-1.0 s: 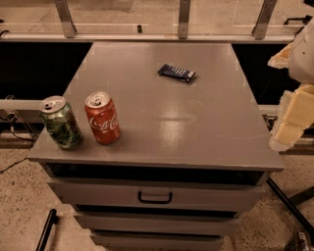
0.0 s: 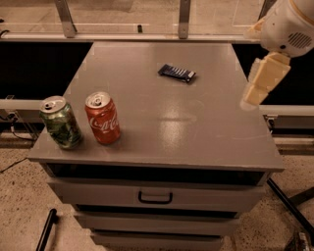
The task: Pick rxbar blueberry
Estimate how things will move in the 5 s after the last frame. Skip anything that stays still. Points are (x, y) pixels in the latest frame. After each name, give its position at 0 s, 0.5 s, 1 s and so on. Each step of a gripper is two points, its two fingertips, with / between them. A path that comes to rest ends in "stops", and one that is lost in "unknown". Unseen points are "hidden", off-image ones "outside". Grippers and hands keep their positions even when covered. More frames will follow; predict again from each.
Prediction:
robot gripper: (247, 107)/(245, 34) (216, 79)/(224, 21) (203, 73)/(217, 24) (195, 73)/(212, 31) (189, 77)/(208, 40) (186, 82)/(205, 46) (183, 86)/(202, 51) (180, 89)/(199, 56) (176, 88)/(191, 63) (175, 85)/(186, 65) (174, 81)/(181, 68)

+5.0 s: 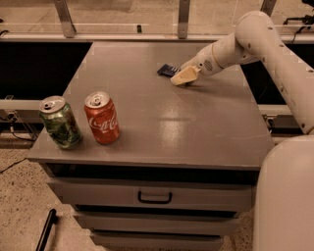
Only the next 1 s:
dark blue RXBAR snack bar: (176, 74) (173, 71) (170, 68)
robot gripper: (174, 81)/(181, 68) (173, 77)/(179, 65) (173, 73)/(176, 63)

